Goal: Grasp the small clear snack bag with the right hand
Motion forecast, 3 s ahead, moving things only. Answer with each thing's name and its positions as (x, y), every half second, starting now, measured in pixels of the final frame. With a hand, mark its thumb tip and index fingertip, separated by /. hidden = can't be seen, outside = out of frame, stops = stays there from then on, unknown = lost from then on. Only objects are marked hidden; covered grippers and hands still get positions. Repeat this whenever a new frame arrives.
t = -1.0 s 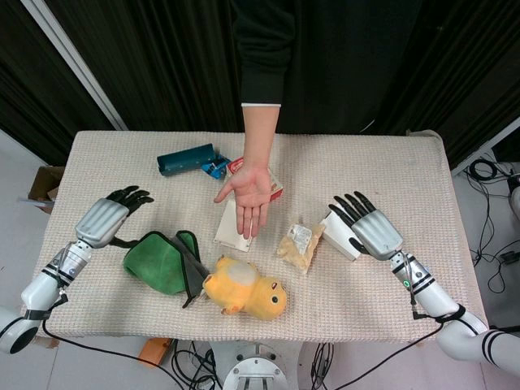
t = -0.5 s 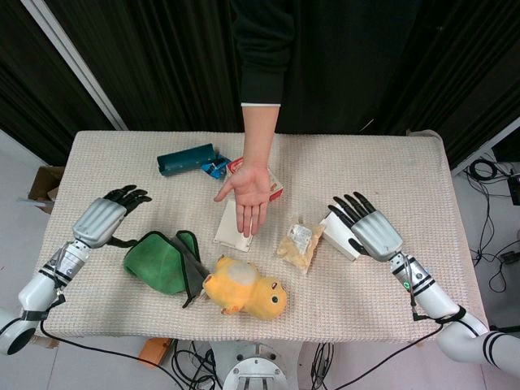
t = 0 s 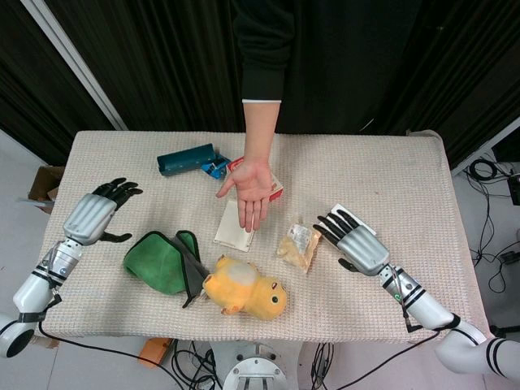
small clear snack bag: (300, 246) (300, 246) (301, 247) (301, 237) (289, 209) (253, 185) (252, 183)
left robot hand: (131, 236)/(142, 191) (101, 230)/(100, 182) (92, 234)/(89, 187) (89, 236)/(85, 189) (85, 237)/(81, 189) stops
right robot hand: (340, 260)/(314, 226) (314, 261)/(284, 227) (306, 259)/(280, 230) (307, 249)/(290, 228) (299, 222)/(283, 198) (263, 197)/(248, 172) (263, 198)/(245, 163)
human hand: (218, 195)/(242, 227) (219, 193)/(242, 223) (220, 185)/(243, 216) (223, 181)/(246, 212) (227, 182)/(251, 212) (230, 184)/(253, 212) (232, 183)/(252, 209)

